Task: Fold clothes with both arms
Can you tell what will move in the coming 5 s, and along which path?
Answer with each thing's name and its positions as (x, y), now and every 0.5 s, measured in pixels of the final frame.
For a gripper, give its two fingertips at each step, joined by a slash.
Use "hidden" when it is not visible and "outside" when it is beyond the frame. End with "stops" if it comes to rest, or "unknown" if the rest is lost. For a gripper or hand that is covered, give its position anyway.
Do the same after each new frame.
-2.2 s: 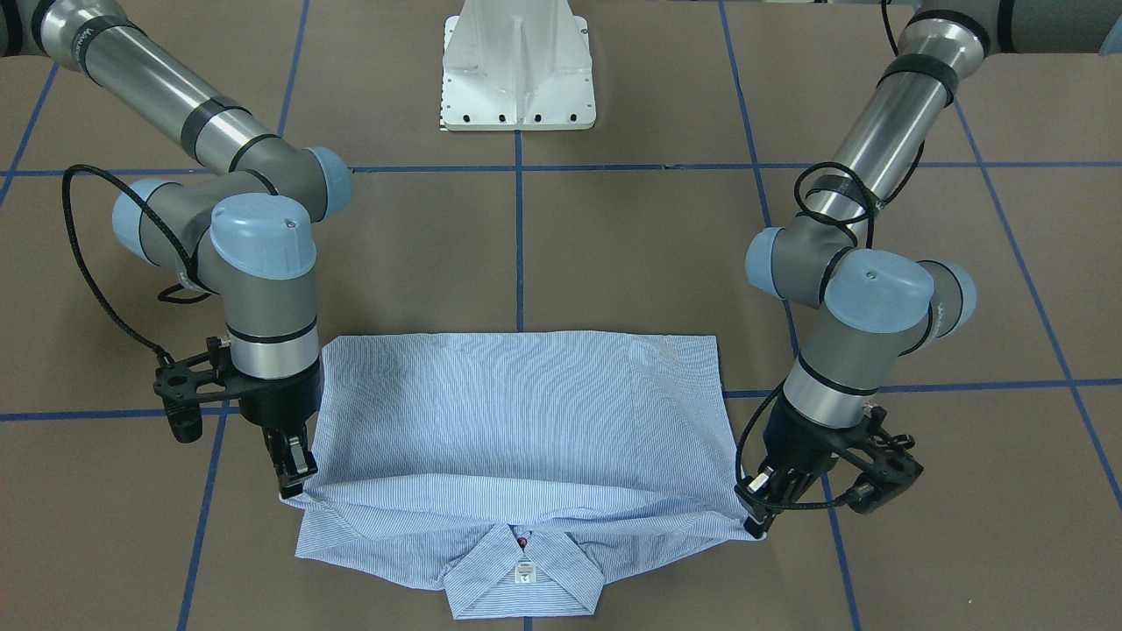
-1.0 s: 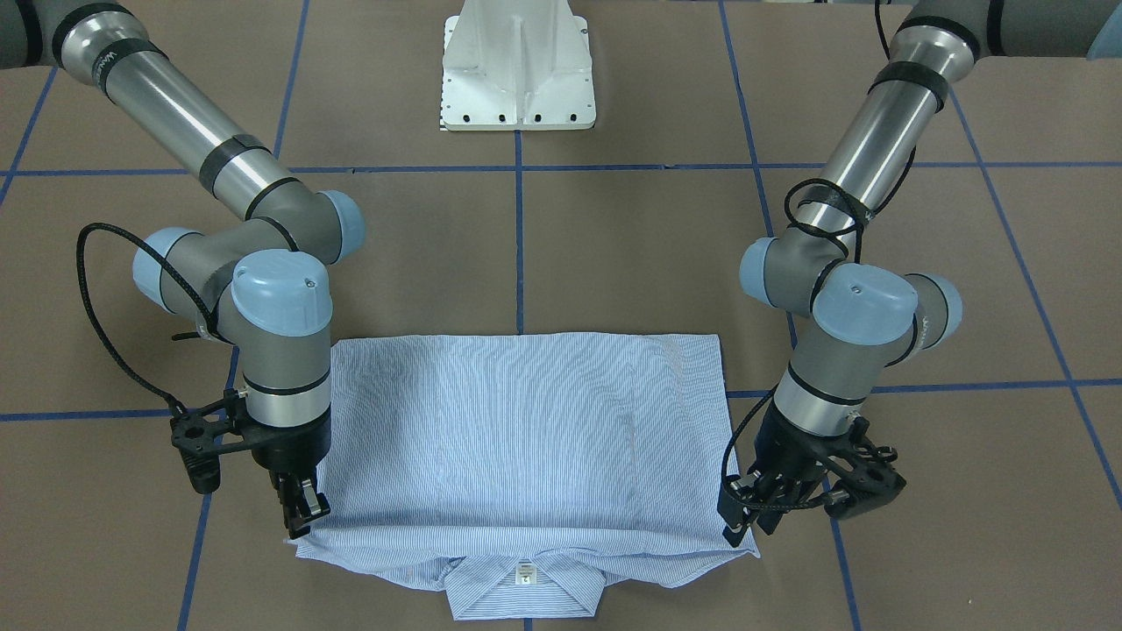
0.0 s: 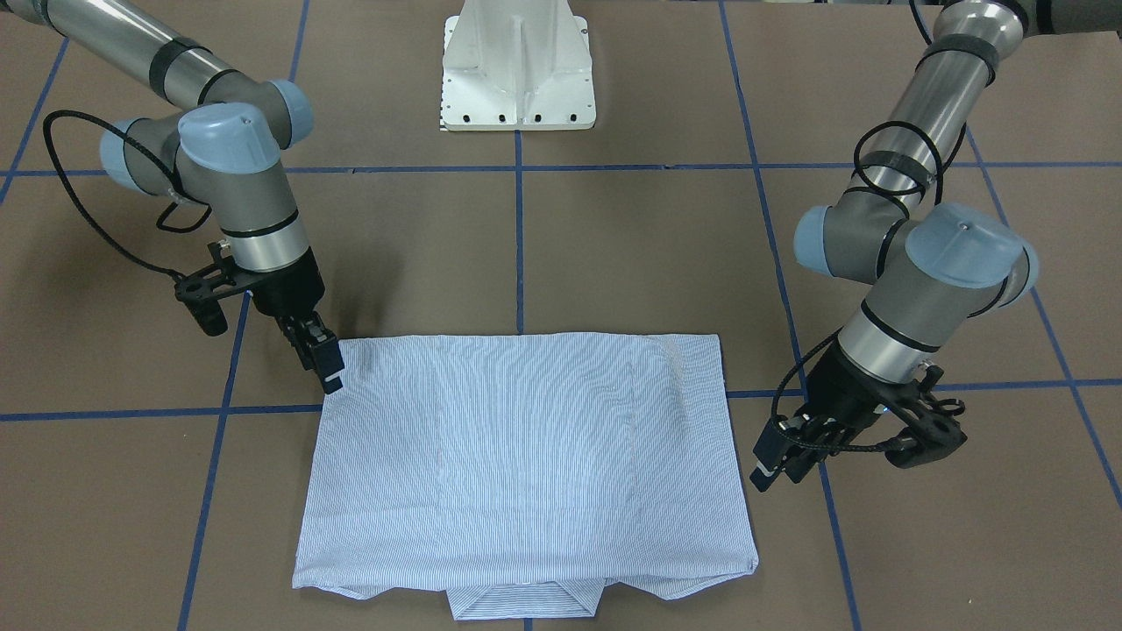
light blue striped shirt: (522, 466) (522, 466) (522, 466) (505, 433) (472, 371) (444, 300) (431, 263) stops
robot's left gripper: (789, 479)/(757, 486) (797, 476)/(766, 483) (802, 473)/(771, 480) (802, 473)/(772, 480) (798, 469)/(766, 475) (757, 438)/(725, 441) (684, 350)/(653, 355) (648, 293)/(621, 301) (642, 286)/(615, 295) (637, 284)/(614, 293) (630, 292)/(629, 292)
robot's right gripper: (333, 391)/(315, 372) (353, 361)/(331, 342) (346, 365)/(334, 354) (337, 344)/(336, 344) (343, 229)/(342, 228) (373, 109)/(373, 109) (393, 59)/(369, 50) (382, 111)/(344, 94) (395, 151)/(357, 135) (395, 157)/(356, 140) (393, 164)/(354, 146)

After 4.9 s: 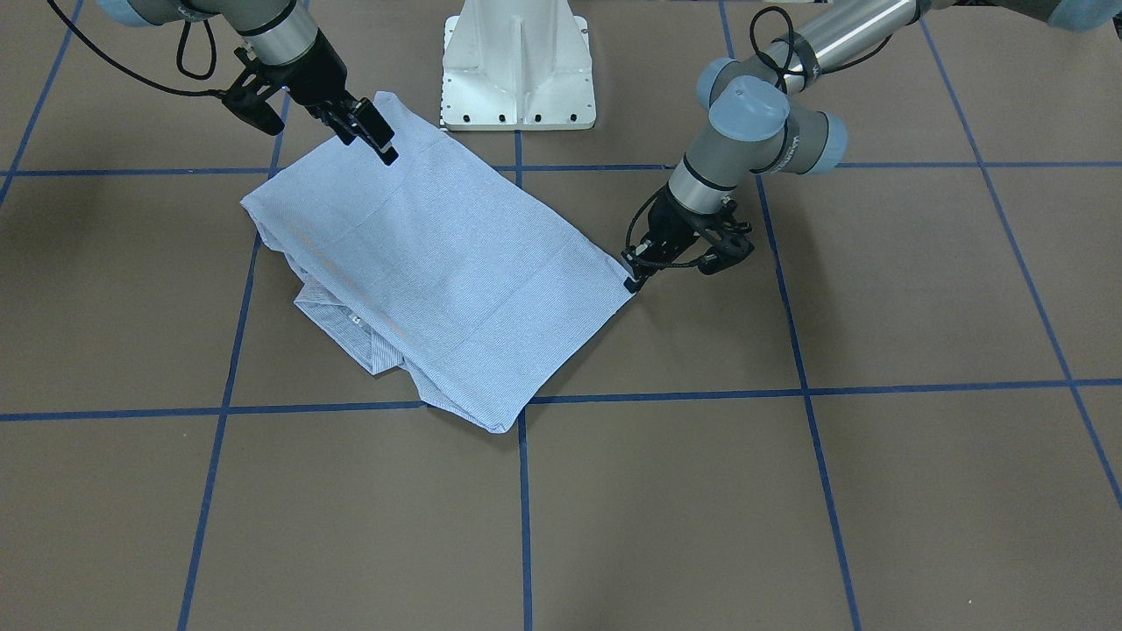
light blue striped shirt: (430, 263) (466, 300) (503, 337) (522, 355) stops
robot's left gripper: (629, 291)/(628, 292) (655, 322)/(654, 323) (678, 434)/(677, 434) (669, 511)/(662, 513) (741, 501)/(705, 511) (748, 493)/(712, 502) (752, 490)/(716, 499) (750, 489)/(713, 497) (752, 485)/(716, 494) stops
robot's right gripper: (393, 163)/(354, 145) (390, 167)/(352, 149) (382, 175)/(345, 157) (375, 192)/(339, 173) (401, 205)/(368, 186) (439, 202)/(410, 181) (457, 211)/(426, 188) (449, 216)/(418, 191) (443, 222)/(413, 197) (442, 225)/(414, 201) (434, 213)/(430, 209)

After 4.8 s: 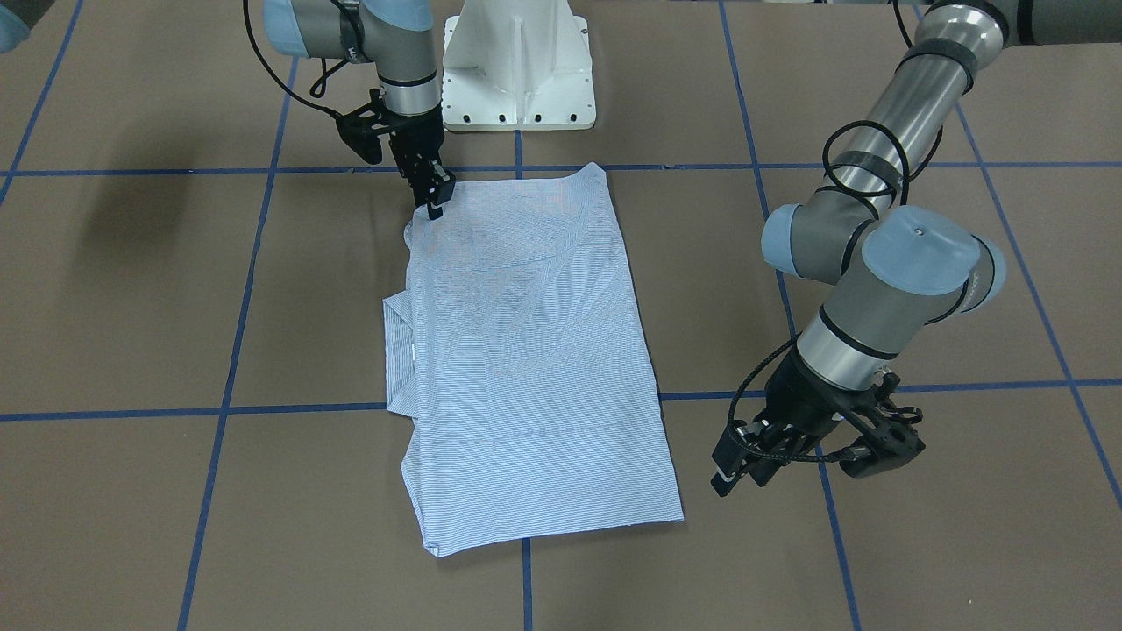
robot's left gripper: (755, 483)/(718, 491) (752, 478)/(716, 486) (693, 337)/(665, 342) (634, 219)/(610, 223) (620, 202)/(599, 207) (614, 198)/(598, 203) (607, 191)/(595, 195) (602, 186)/(602, 186) (606, 149)/(606, 149) (609, 189)/(609, 189) (643, 302)/(642, 302)
robot's right gripper: (438, 221)/(421, 206) (435, 205)/(434, 205) (436, 198)/(435, 198) (436, 197)/(435, 196) (436, 197)/(436, 196) (437, 196)/(436, 196) (438, 196)/(437, 195) (438, 195)/(437, 195) (431, 192)/(430, 191) (412, 227)/(411, 226) (412, 321)/(412, 321)

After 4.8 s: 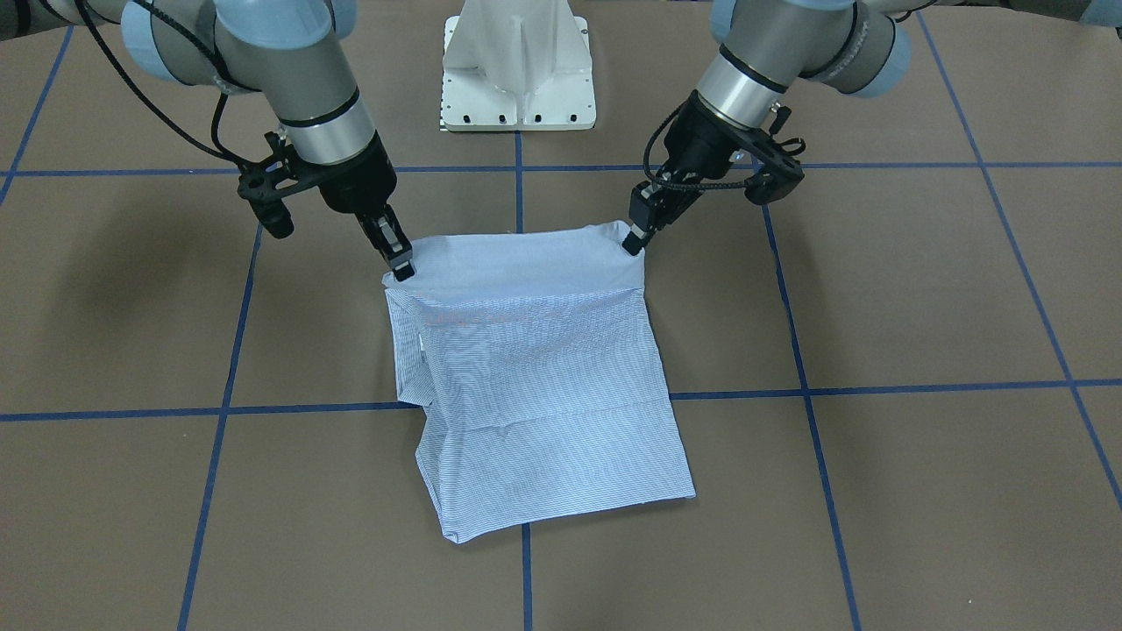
light blue striped shirt: (533, 368) (536, 390) (539, 411) (542, 433) (540, 436) (538, 438) (537, 438) (536, 438) (536, 438) (536, 444) (535, 449)
robot's left gripper: (630, 256)/(629, 256) (662, 365)/(661, 365) (673, 432)/(673, 433) (682, 458)/(682, 458) (682, 474)/(681, 474) (690, 481)/(674, 491) (714, 492)/(691, 506) (762, 478)/(736, 487) (897, 451)/(869, 450) (1047, 420)/(1013, 408) outside
robot's right gripper: (407, 281)/(406, 280) (420, 379)/(420, 378) (421, 454)/(420, 453) (428, 486)/(427, 485) (431, 505)/(430, 503) (431, 513)/(425, 503) (438, 540)/(412, 497) (382, 567)/(340, 504) (196, 552)/(144, 505) (22, 485)/outside outside

